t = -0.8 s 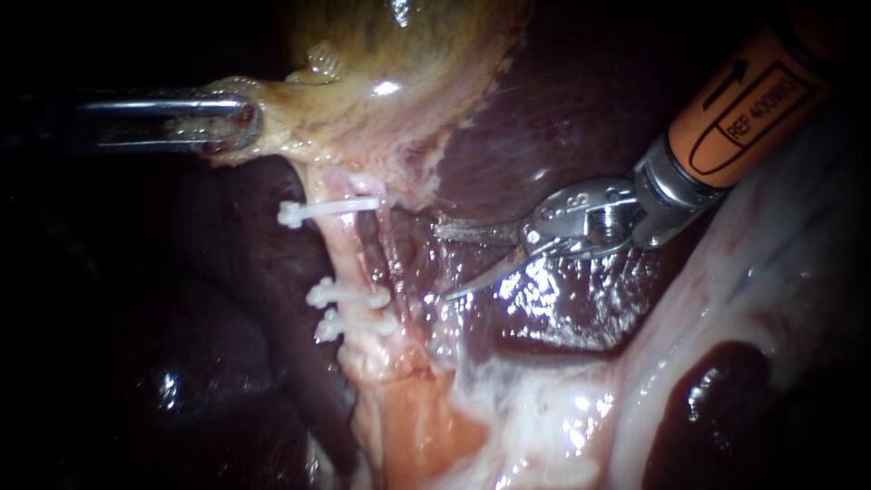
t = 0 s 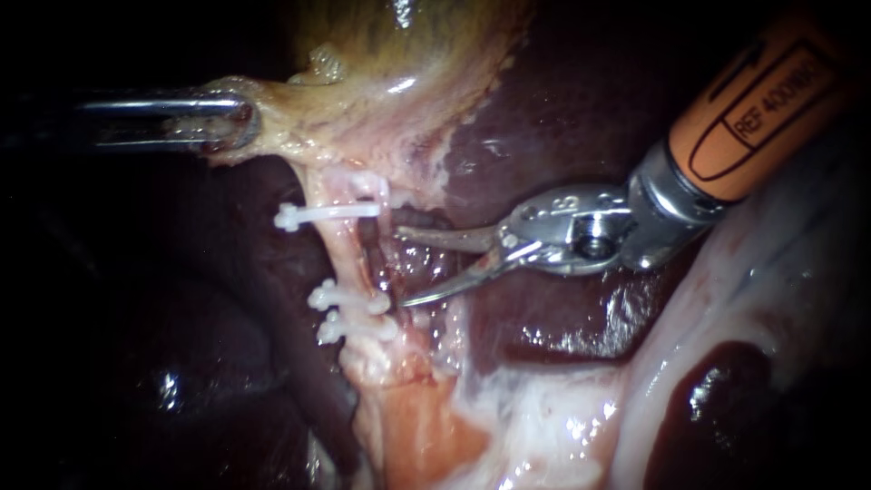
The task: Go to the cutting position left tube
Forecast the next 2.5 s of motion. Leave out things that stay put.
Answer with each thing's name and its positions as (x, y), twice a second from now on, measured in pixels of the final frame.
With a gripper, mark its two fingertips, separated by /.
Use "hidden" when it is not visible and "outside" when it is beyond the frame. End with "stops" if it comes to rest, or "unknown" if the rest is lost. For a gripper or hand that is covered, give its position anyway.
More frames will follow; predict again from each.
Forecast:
right gripper: (396, 233)/(401, 305) (377, 230)/(377, 298) (353, 229)/(345, 293) (313, 238)/(297, 297) (284, 252)/(278, 312) (255, 265)/(259, 327)

